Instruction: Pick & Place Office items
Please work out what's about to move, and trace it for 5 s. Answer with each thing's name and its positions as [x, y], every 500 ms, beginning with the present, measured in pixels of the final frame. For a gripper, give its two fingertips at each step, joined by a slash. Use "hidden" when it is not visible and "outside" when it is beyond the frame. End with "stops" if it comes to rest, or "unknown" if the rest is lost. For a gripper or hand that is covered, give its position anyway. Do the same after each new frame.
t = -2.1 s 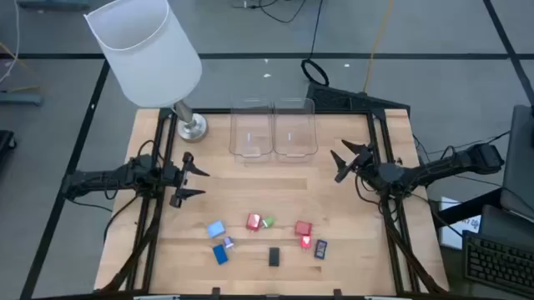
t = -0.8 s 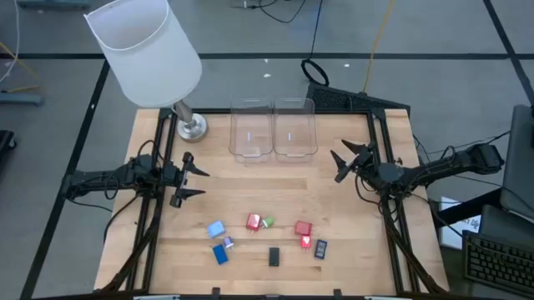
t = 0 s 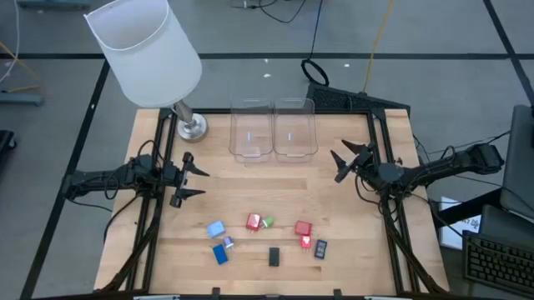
robot's right gripper: [332, 153]/[342, 143] [332, 153]/[342, 143] [332, 153]/[342, 143] [327, 160]/[332, 154] [332, 186]/[329, 173] [336, 185]/[332, 172] [328, 185]/[326, 175] [324, 189]/[324, 176] [318, 229]/[315, 213] [320, 251]/[315, 237] [319, 249]/[314, 235]

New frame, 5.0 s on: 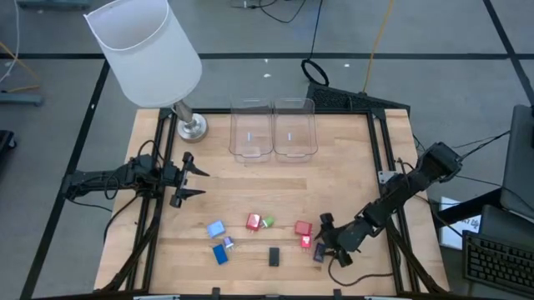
dark blue charger: [320, 253] [311, 236] [315, 241] [320, 237] [324, 228] [325, 227] [325, 227] [325, 227] [325, 227] [318, 221] [307, 210]
robot's right gripper: [319, 249]/[314, 235] [310, 237]/[308, 223] [321, 260]/[316, 247] [333, 250]/[330, 237] [321, 235]/[320, 221] [326, 231]/[325, 218] [327, 233]/[327, 220] [328, 231]/[327, 222] [328, 232]/[327, 223] [322, 225]/[321, 216] [308, 215]/[307, 206]

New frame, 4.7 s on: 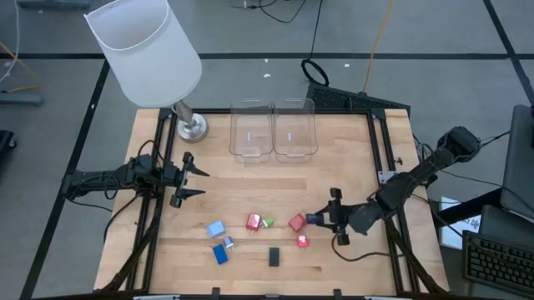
dark blue charger: [315, 219] [301, 203] [292, 166] [294, 155] [296, 145] [297, 137] [297, 137] [295, 142] stops
robot's right gripper: [317, 224]/[315, 214] [303, 208]/[302, 198] [292, 171]/[293, 162] [286, 141]/[289, 133] [294, 135]/[297, 129] [296, 142]/[300, 136] [295, 142]/[299, 136] [295, 143]/[300, 135] [293, 139]/[298, 131] [292, 167]/[294, 157] [299, 218]/[296, 206]

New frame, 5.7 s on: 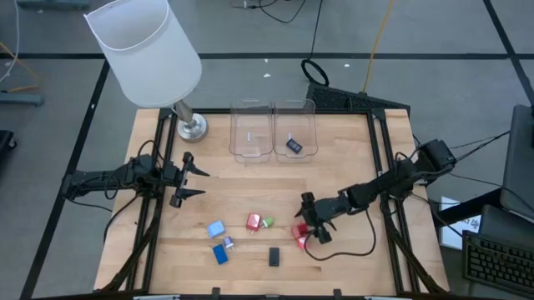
red charger: [300, 230] [308, 235] [312, 236] [311, 236] [311, 236] [311, 235] [309, 220] [303, 206] [296, 202] [291, 200] [290, 199]
robot's left gripper: [210, 176]/[206, 192] [210, 176]/[206, 192] [210, 176]/[206, 192] [210, 176]/[206, 192] [210, 176]/[206, 192] [210, 176]/[206, 192] [210, 176]/[206, 192] [204, 168]/[199, 184] [216, 174]/[212, 189] [250, 181]/[249, 198] [286, 193]/[285, 210]
robot's right gripper: [303, 233]/[297, 218] [310, 239]/[304, 224] [314, 240]/[308, 225] [314, 240]/[309, 227] [314, 238]/[311, 231] [314, 237]/[311, 231] [312, 223]/[310, 216] [304, 209]/[303, 201] [297, 207]/[296, 200] [292, 203]/[291, 196] [292, 203]/[291, 196]

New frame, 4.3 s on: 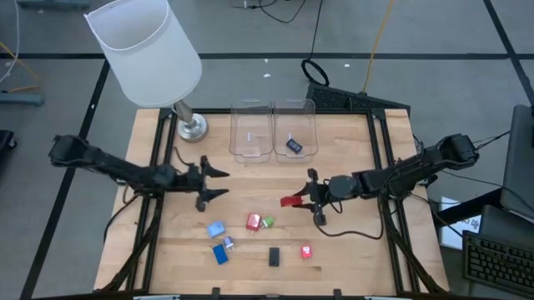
red charger: [291, 201] [290, 199] [290, 199] [290, 198] [290, 196] [289, 191] [287, 185] [277, 166] [256, 134] [247, 127] [247, 130]
robot's left gripper: [231, 176]/[230, 191] [277, 191]/[276, 207] [289, 188]/[290, 204] [290, 184]/[292, 201] [292, 192]/[292, 199] [291, 186]/[291, 193] [290, 182]/[291, 189] [281, 166]/[282, 173] [253, 129]/[257, 133] [245, 123]/[250, 125] [245, 126]/[250, 128]
robot's right gripper: [292, 205]/[291, 197] [292, 203]/[291, 196] [291, 203]/[291, 196] [290, 203]/[290, 196] [291, 203]/[290, 195] [304, 201]/[303, 188] [318, 195]/[316, 182] stops

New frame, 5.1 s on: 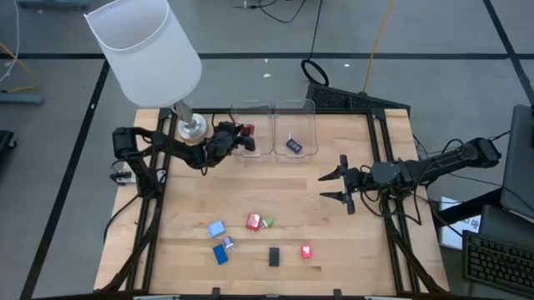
red charger: [247, 131] [250, 137] [252, 144] [255, 149] stops
robot's left gripper: [244, 125]/[251, 128] [245, 123]/[254, 128] [247, 131]/[254, 140] [236, 150]/[241, 161] [223, 157]/[226, 168] [227, 165]/[228, 177] stops
robot's right gripper: [320, 193]/[319, 180] [320, 193]/[319, 180] [320, 193]/[319, 181] [320, 193]/[319, 181] [318, 195]/[317, 183] [313, 220]/[307, 208] [313, 258]/[305, 246] [307, 259]/[304, 243] stops

